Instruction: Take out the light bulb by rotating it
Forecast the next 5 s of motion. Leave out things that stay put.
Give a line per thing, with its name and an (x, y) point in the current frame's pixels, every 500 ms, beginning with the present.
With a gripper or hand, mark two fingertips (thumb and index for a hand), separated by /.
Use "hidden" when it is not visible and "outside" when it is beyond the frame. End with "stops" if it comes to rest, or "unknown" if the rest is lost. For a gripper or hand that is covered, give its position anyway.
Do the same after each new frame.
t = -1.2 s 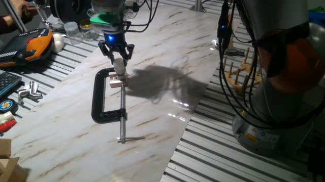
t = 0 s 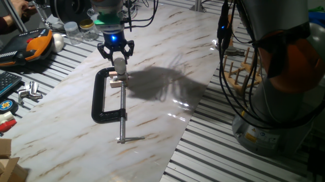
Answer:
white light bulb: (120, 67) (120, 67) (120, 67) (121, 67) (121, 67) (121, 67) (121, 66) (121, 66) (120, 64) (119, 60) (121, 53)
gripper: (114, 63)/(125, 62) (114, 64)/(124, 62) (114, 65)/(124, 61) (114, 65)/(124, 61) (115, 65)/(123, 60) (115, 66)/(123, 60) (116, 66)/(122, 59) (117, 66)/(121, 59) (118, 66)/(120, 58) (115, 62)/(118, 54) (116, 55)/(119, 48)

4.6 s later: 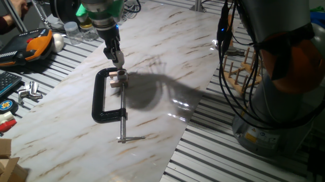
white light bulb: (119, 59) (122, 52) (127, 50) (132, 51) (133, 54) (133, 56) (144, 62) (149, 65) stops
human hand: (25, 10)/(28, 5) outside outside (32, 7)/(37, 3) (32, 7)/(38, 3) (32, 7)/(38, 3) (32, 7)/(38, 3) (32, 7)/(37, 3) (27, 7)/(31, 3) (22, 9)/(24, 4) outside
gripper: (115, 61)/(118, 53) (117, 53)/(120, 46) (124, 48)/(128, 42) (128, 51)/(133, 44) (130, 54)/(134, 48) (130, 56)/(134, 51) (129, 57)/(136, 49) (126, 57)/(135, 47) (125, 57)/(130, 50) (123, 54)/(125, 52) (123, 50)/(123, 50)

